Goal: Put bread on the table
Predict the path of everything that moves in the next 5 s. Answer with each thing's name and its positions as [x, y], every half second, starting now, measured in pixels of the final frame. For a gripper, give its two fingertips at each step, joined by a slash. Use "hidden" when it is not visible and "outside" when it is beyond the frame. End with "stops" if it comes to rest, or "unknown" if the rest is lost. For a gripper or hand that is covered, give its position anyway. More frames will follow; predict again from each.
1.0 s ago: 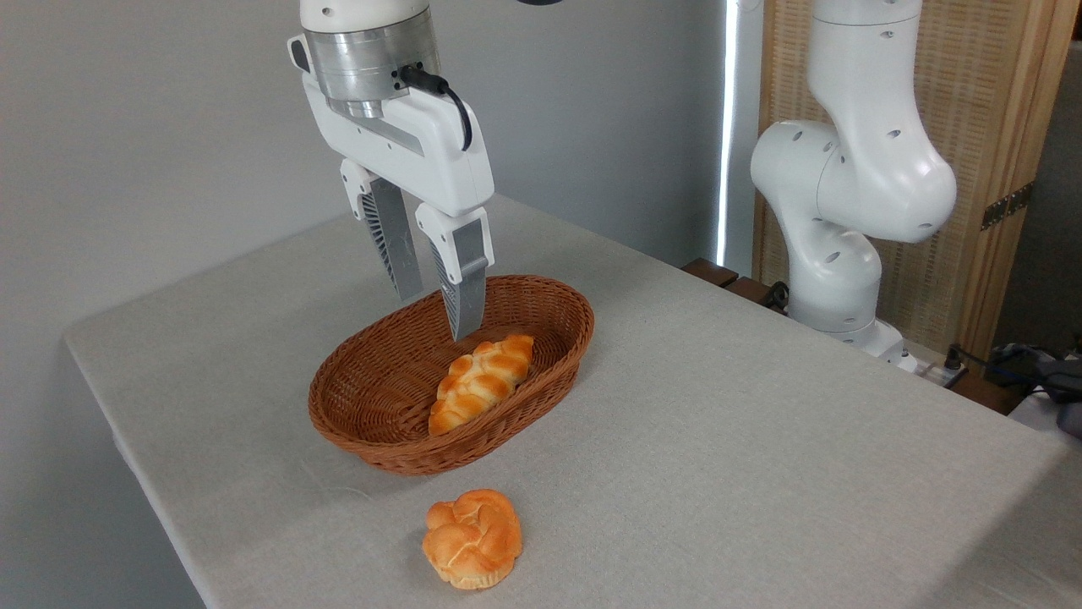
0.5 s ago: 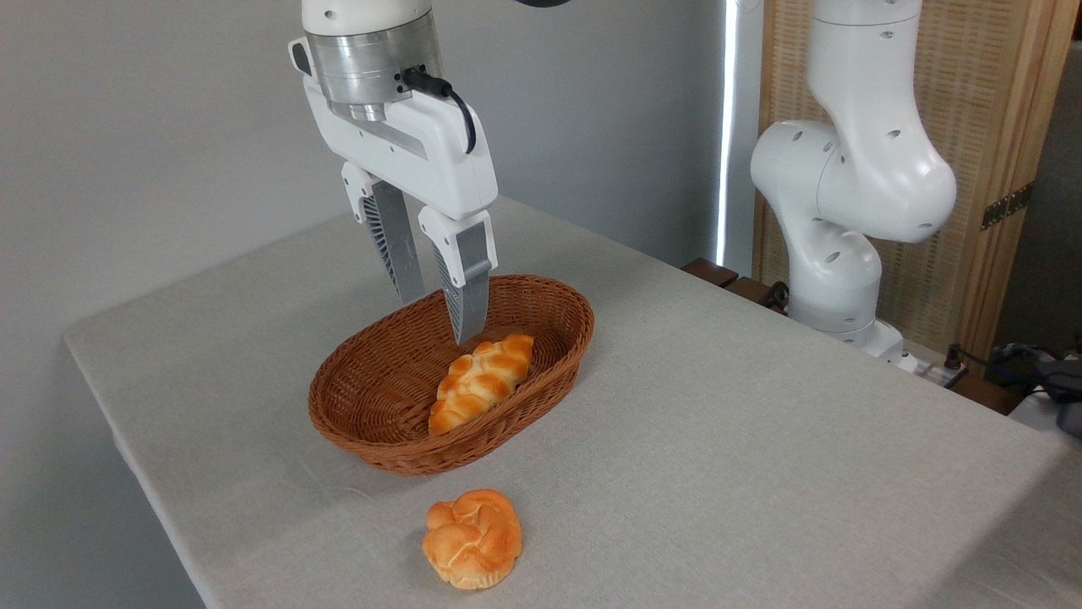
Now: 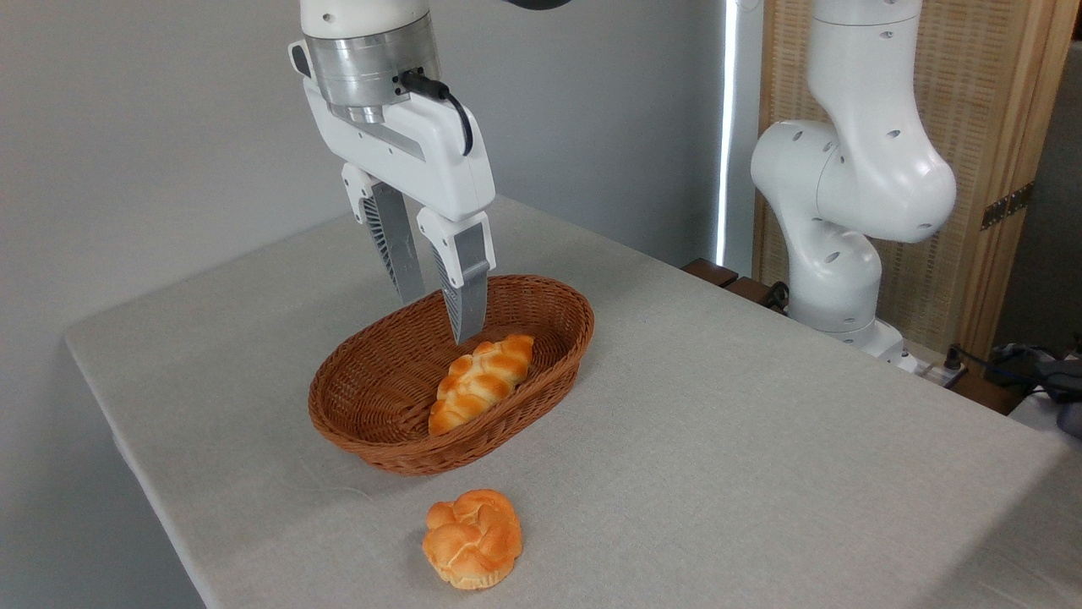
long braided bread loaf: [480, 384] [480, 384] [480, 384] [480, 384] [480, 385] [480, 385] [480, 384] [480, 382] [474, 374] [475, 360] [507, 326]
robot gripper: [411, 304]/[462, 343] [429, 318]/[475, 357] [448, 332]/[489, 370] [467, 345]/[502, 384] [468, 358]/[501, 397] [470, 361]/[498, 395] [473, 363]/[496, 391] [475, 364]/[494, 386] [468, 353]/[486, 374] [470, 339]/[487, 358] [506, 306]/[519, 323]

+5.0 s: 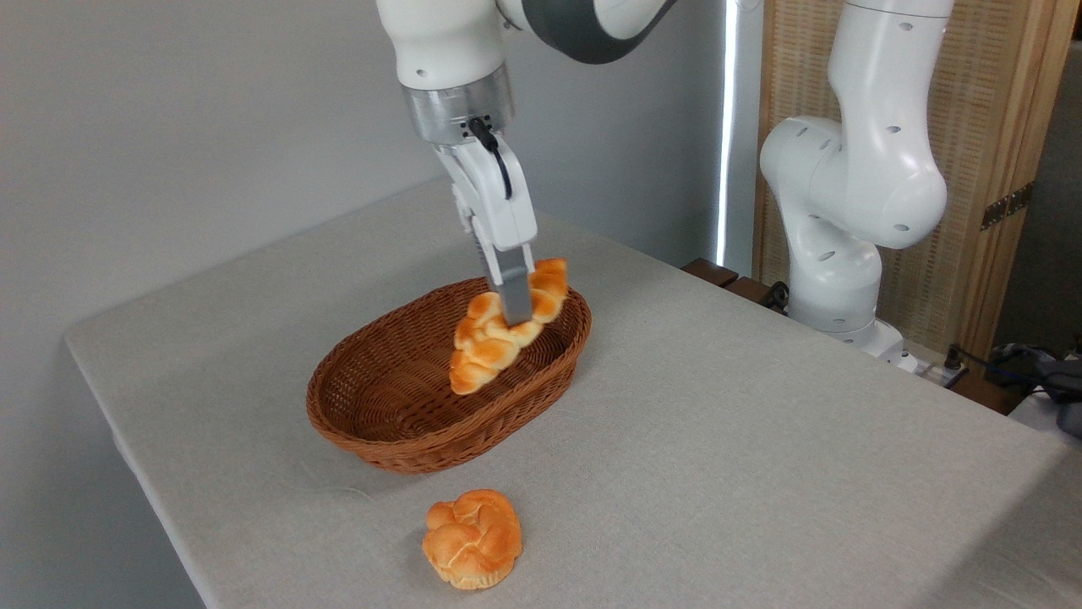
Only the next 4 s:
long braided bread loaf: [507, 326] [585, 355] [614, 377] [634, 406] [693, 447] stops
robot gripper: [506, 306]/[519, 323] [587, 338]/[593, 357] [614, 359]/[620, 377] [636, 362]/[631, 404] [647, 369]/[642, 413] [546, 332]/[587, 372] [492, 316]/[538, 356] [437, 301]/[490, 341] [394, 289]/[451, 328]

